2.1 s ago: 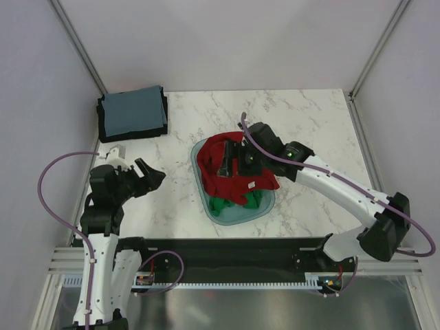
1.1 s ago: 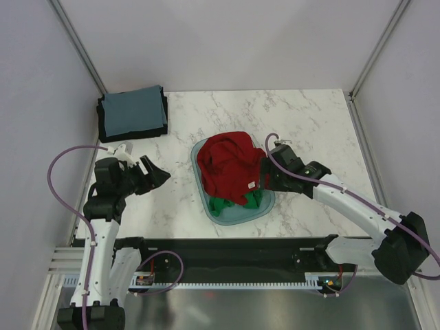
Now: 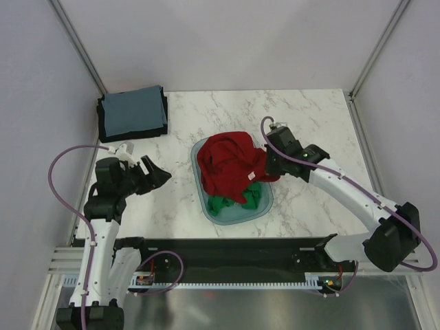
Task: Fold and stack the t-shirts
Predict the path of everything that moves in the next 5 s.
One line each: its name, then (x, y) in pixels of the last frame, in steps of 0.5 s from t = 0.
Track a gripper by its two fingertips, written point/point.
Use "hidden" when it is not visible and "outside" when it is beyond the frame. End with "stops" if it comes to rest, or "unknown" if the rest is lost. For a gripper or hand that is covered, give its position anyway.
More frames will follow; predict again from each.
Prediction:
red t-shirt: (232, 165) (265, 153) (294, 188) (294, 188) (294, 188) (298, 170) (303, 155) (302, 179) stops
green t-shirt: (232, 186) (234, 183) (237, 178) (237, 178) (236, 178) (236, 178) (236, 178) (236, 178) (235, 177) (234, 175) (219, 168)
translucent blue plastic bin: (232, 179) (231, 177) (231, 172) (230, 171) (230, 171) (230, 171) (230, 171) (230, 171) (229, 171) (228, 170) (214, 166)
robot's left gripper: (156, 180)/(170, 174) (157, 180)/(170, 175) (157, 181)/(171, 175) (158, 181)/(172, 175) (157, 181)/(171, 175) (157, 181)/(171, 175) (163, 182)/(177, 177) (191, 178)/(204, 176) (175, 178)/(178, 177) (182, 172)/(197, 171) (172, 176)/(175, 175)
robot's right gripper: (267, 169)/(267, 169) (371, 79)/(371, 79) (282, 154)/(308, 158) (251, 163)/(272, 165) (260, 161)/(261, 161) (283, 116)/(283, 116) (306, 141)/(336, 146) (296, 162)/(323, 165) (278, 170)/(303, 173) (270, 170)/(294, 172) (267, 172)/(290, 173)

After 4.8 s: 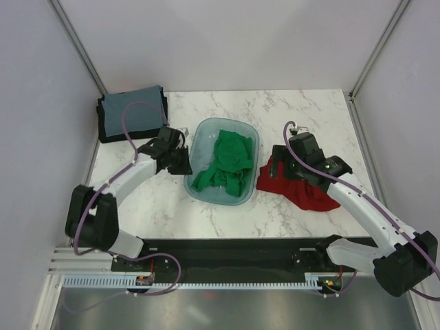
red t-shirt: (302, 179) (302, 179) (302, 179) (302, 179) (302, 179) (302, 179) (297, 176) (264, 156) (231, 146) (232, 176) (232, 176)
green t-shirt: (228, 164) (201, 176) (199, 177) (191, 178) (144, 177) (120, 176) stops
translucent blue plastic bin: (222, 162) (196, 176) (195, 177) (186, 177) (136, 175) (111, 175) stops
robot's left gripper: (189, 172)/(191, 172) (140, 182)/(158, 178) (193, 179)/(209, 176) (247, 181)/(263, 180) (165, 176)/(180, 168) (175, 179)/(189, 175) (169, 187)/(184, 185) (168, 186)/(183, 184) (168, 186)/(182, 183) (187, 200)/(201, 199) (188, 205)/(201, 203)
robot's right gripper: (270, 171)/(294, 173) (260, 172)/(283, 173) (263, 170)/(286, 172) (281, 162)/(305, 166) (279, 166)/(303, 171) (268, 173)/(291, 174) (273, 174)/(273, 174) (240, 114)/(240, 114) (299, 152)/(326, 158) (275, 177)/(298, 181) (250, 158)/(270, 162)

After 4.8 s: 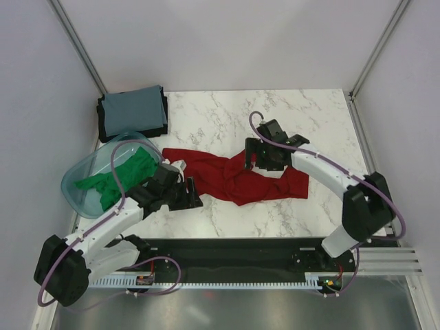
red t-shirt: (232, 176) (232, 176) (232, 175) (238, 174) (243, 173) (242, 173) (242, 173) (242, 173) (245, 155) (309, 146) (288, 158)
robot's left gripper: (189, 206)/(202, 204) (176, 194)/(190, 192) (170, 196)/(185, 193) (173, 169)/(189, 166) (189, 155)/(205, 151) (222, 129)/(235, 128) (234, 138)/(246, 139) (236, 139)/(236, 139) (211, 90)/(211, 90) (123, 105)/(123, 105) (117, 106)/(117, 106)
robot's right gripper: (246, 167)/(268, 169) (251, 148)/(267, 153) (255, 154)/(255, 154) (313, 110)/(313, 110) (313, 167)/(313, 167) (301, 181)/(301, 181) (298, 182)/(298, 182) (296, 182)/(296, 182) (311, 118)/(311, 118) outside outside

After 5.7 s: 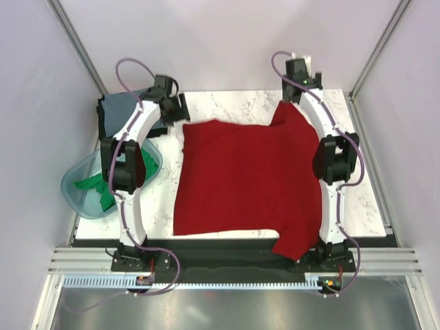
red t-shirt: (256, 177) (258, 174) (258, 173) (257, 154) stops
robot's left gripper: (175, 124)/(190, 119) (178, 144)/(193, 139) (189, 164)/(202, 159) (193, 143)/(204, 138) (190, 127)/(202, 122) (176, 196)/(189, 191) (176, 202)/(187, 197) (182, 198)/(186, 195) (186, 191)/(186, 191) (186, 191)/(186, 191) (182, 188)/(182, 188)
robot's right gripper: (294, 97)/(317, 96) (303, 121)/(327, 127) (287, 148)/(307, 153) (282, 123)/(301, 128) (287, 113)/(308, 119) (312, 173)/(332, 187) (305, 192)/(323, 207) (309, 193)/(327, 210) (311, 205)/(323, 220) (311, 212)/(311, 212) (321, 197)/(321, 197)

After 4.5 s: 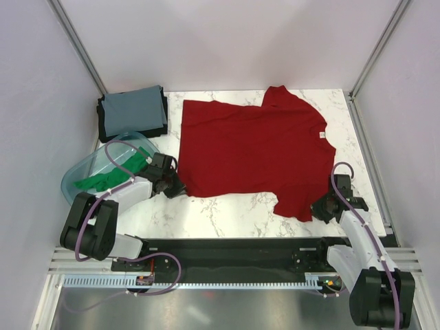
red t-shirt: (257, 151) (257, 152) (256, 154) (256, 146) (256, 141) (256, 140) (256, 140) (256, 140) (259, 134) (264, 125) (259, 143)
green t-shirt: (121, 177) (121, 177) (121, 177) (121, 177) (121, 177) (121, 177) (121, 177) (118, 183) stops
translucent blue plastic bin: (112, 175) (112, 175) (112, 175) (112, 175) (112, 175) (112, 175) (112, 175) (108, 183) (107, 187) stops
robot's left gripper: (186, 191)/(186, 191) (183, 188)/(183, 188) (177, 186)/(177, 186) (178, 154)/(178, 154) (180, 144)/(180, 144) (173, 157)/(184, 151) (173, 184)/(184, 177) (175, 181)/(186, 174) (181, 171)/(181, 171) (178, 136)/(178, 136) (169, 202)/(169, 202)
robot's right gripper: (311, 212)/(311, 212) (321, 196)/(321, 196) (327, 187)/(327, 187) (319, 161)/(319, 161) (314, 133)/(314, 133) (315, 135)/(336, 145) (315, 170)/(329, 184) (316, 167)/(324, 176) (320, 170)/(321, 171) (334, 137)/(334, 137) (328, 197)/(329, 197)

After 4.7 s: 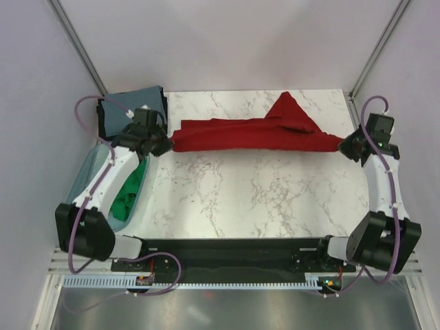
red t-shirt: (261, 131) (258, 149) (256, 167) (254, 175) (254, 175) (254, 175) (254, 176) (252, 178) stops
robot's left gripper: (172, 147)/(172, 147) (168, 202)/(171, 200) (170, 194)/(176, 189) (182, 199)/(188, 196) (185, 198)/(190, 195) (185, 195)/(190, 192) (176, 129)/(183, 125) (173, 146)/(181, 143) (170, 148)/(180, 143) (176, 145)/(176, 145) (173, 136)/(173, 136)
robot's right gripper: (339, 148)/(339, 148) (325, 185)/(337, 204) (306, 153)/(323, 168) (283, 107)/(299, 115) (267, 109)/(283, 113) (276, 116)/(276, 116) (275, 119)/(275, 119) (278, 133)/(278, 133) (277, 141)/(277, 141) (280, 141)/(280, 141) (301, 133)/(301, 133)

